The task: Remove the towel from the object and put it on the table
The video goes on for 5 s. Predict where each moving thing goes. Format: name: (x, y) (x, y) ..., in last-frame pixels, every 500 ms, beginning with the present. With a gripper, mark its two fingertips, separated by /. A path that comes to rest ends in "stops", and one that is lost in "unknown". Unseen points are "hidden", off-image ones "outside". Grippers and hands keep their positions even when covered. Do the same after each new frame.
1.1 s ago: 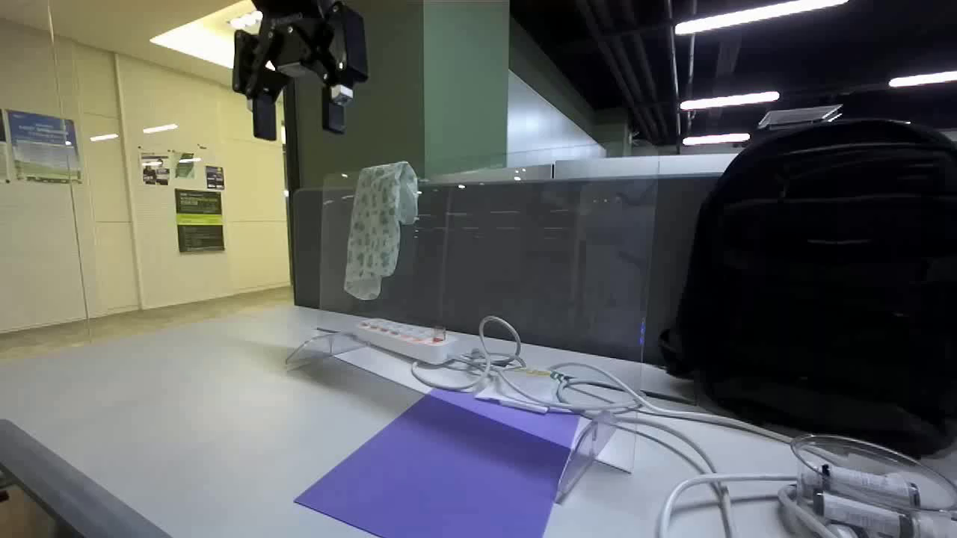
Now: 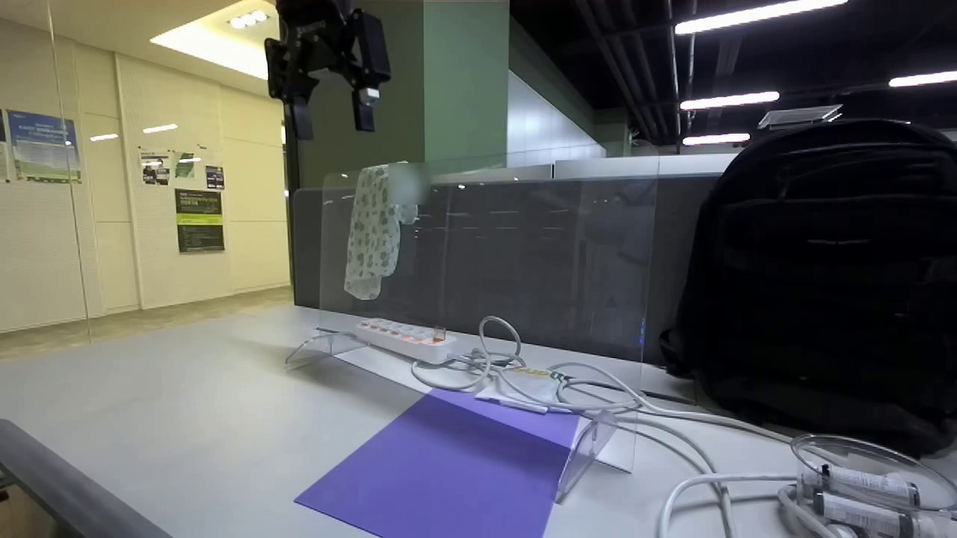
white towel with green pattern: (378, 224) (378, 224) (378, 224) (378, 224) (378, 224) (378, 225) (372, 225) (360, 229) (355, 255) (339, 313) (346, 411)
black two-finger gripper: (305, 138)/(365, 130) (341, 150)/(392, 141) (365, 157)/(409, 148) (373, 156)/(416, 150) (375, 169)/(418, 169) (372, 192)/(407, 195) (367, 210)/(385, 212) (349, 224)/(355, 222) (344, 244)/(350, 242) (333, 272)/(339, 272) (333, 283)/(351, 287)

